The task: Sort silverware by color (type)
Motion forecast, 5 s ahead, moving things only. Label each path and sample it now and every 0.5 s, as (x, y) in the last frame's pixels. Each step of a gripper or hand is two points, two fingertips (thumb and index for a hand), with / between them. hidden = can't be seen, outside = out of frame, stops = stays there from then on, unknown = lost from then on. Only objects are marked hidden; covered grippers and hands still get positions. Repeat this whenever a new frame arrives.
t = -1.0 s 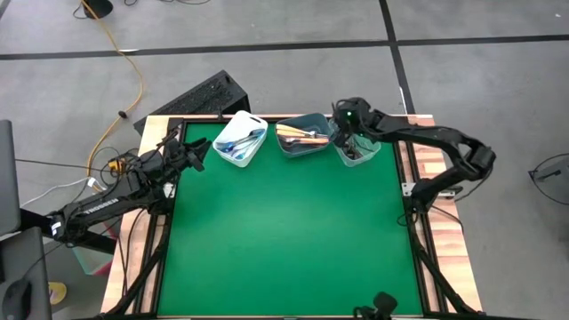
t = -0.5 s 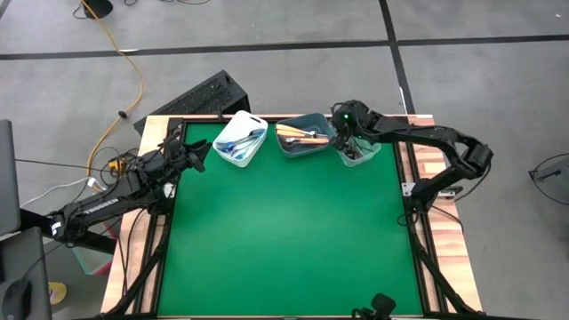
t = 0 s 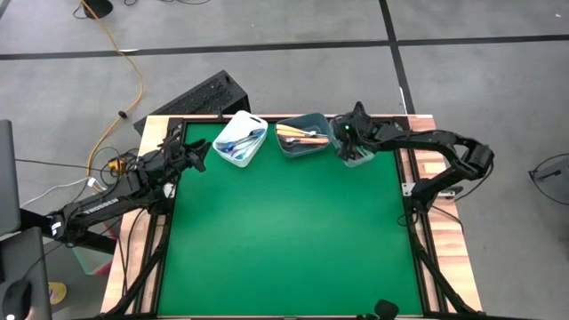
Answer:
robot's left gripper: (205, 140)/(210, 143) (205, 140)/(210, 143) (206, 141)/(211, 144) (209, 139)/(212, 142) (202, 131)/(203, 135) (204, 134)/(203, 137) (204, 136)/(204, 141) (209, 148)/(207, 155) (208, 152)/(207, 159) (215, 161)/(214, 168) (219, 167)/(220, 174)
robot's right gripper: (343, 133)/(343, 133) (344, 135)/(345, 134) (342, 138)/(346, 131) (335, 121)/(341, 110) (334, 106)/(340, 92) (387, 106)/(394, 91) (388, 135)/(392, 123) (355, 166)/(358, 155) (386, 155)/(388, 143) (375, 169)/(376, 158) (360, 175)/(364, 165)

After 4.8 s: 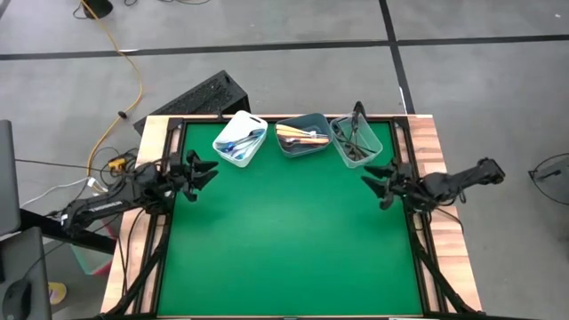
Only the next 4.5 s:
human hand: outside outside outside outside (1, 307)/(20, 292) (6, 295)/(27, 288) (10, 290)/(31, 287) stops
robot's left gripper: (218, 164)/(217, 171) (221, 171)/(222, 179) (221, 176)/(222, 185) stops

